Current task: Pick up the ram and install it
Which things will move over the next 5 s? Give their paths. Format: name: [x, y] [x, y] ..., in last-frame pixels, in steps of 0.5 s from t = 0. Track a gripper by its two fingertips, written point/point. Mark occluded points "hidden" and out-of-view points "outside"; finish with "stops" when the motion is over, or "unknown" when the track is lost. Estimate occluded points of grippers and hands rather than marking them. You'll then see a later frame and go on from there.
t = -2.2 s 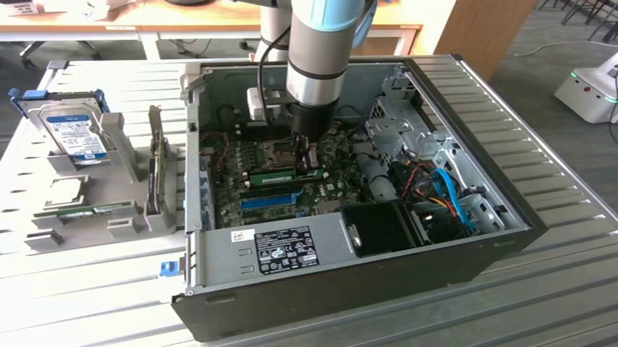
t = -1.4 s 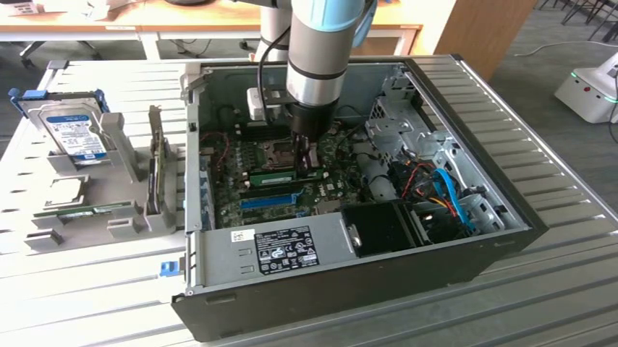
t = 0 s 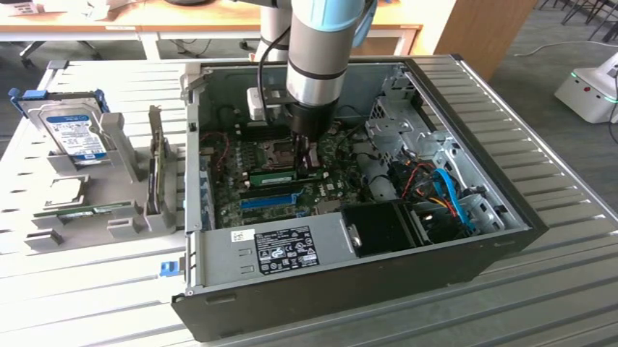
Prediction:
black robot gripper: [302, 178]/[299, 170] [302, 175]/[299, 166] [302, 172]/[299, 163] [302, 169]/[299, 160] [302, 165]/[299, 157] [302, 161]/[299, 153] [302, 156]/[298, 148] [302, 151]/[298, 145] [302, 148]/[299, 140] [302, 145]/[299, 137] [302, 142]/[299, 134]

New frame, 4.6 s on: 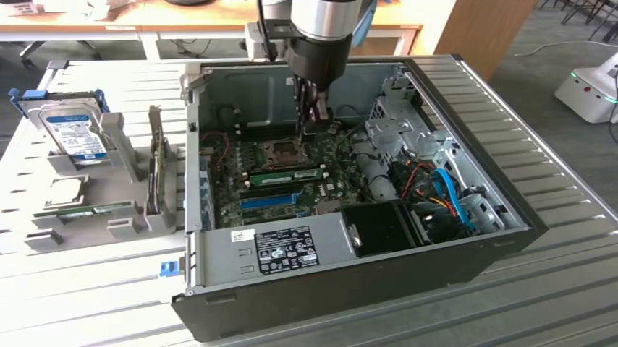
black robot gripper: [302, 145]/[299, 137] [302, 141]/[299, 133] [302, 138]/[300, 130] [303, 136]/[300, 129] [303, 135]/[300, 127] [303, 134]/[300, 126] stops

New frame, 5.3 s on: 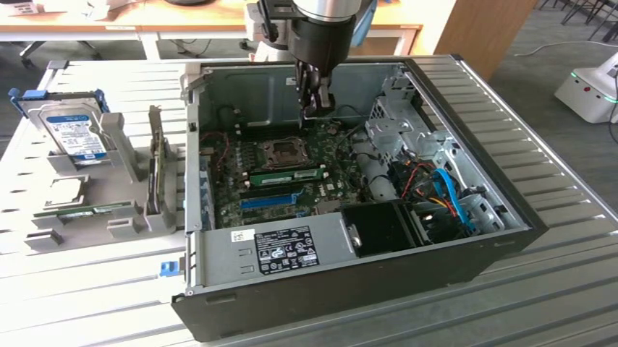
black robot gripper: [302, 129]/[301, 126] [304, 129]/[303, 126] [309, 128]/[308, 126] [313, 128]/[312, 125] [317, 127]/[316, 124] [321, 127]/[320, 124] [324, 126]/[323, 123] [324, 129]/[323, 126] [323, 132]/[323, 129] [322, 135]/[321, 132] [321, 137]/[321, 134]

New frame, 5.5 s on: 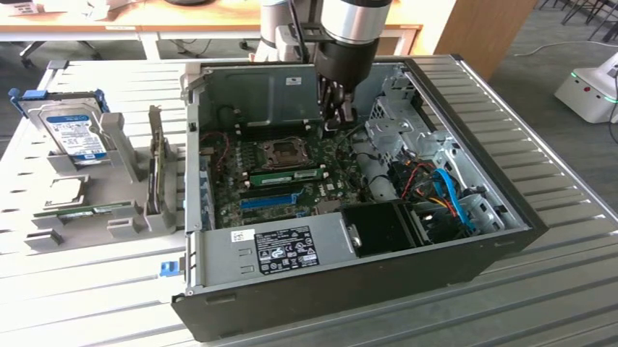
black robot gripper: [321, 140]/[320, 137] [321, 143]/[320, 140] [320, 146]/[319, 143] [320, 148]/[319, 145] [320, 151]/[319, 148] [319, 153]/[318, 150] [319, 154]/[318, 152] [319, 156]/[318, 153] [319, 158]/[318, 155] stops

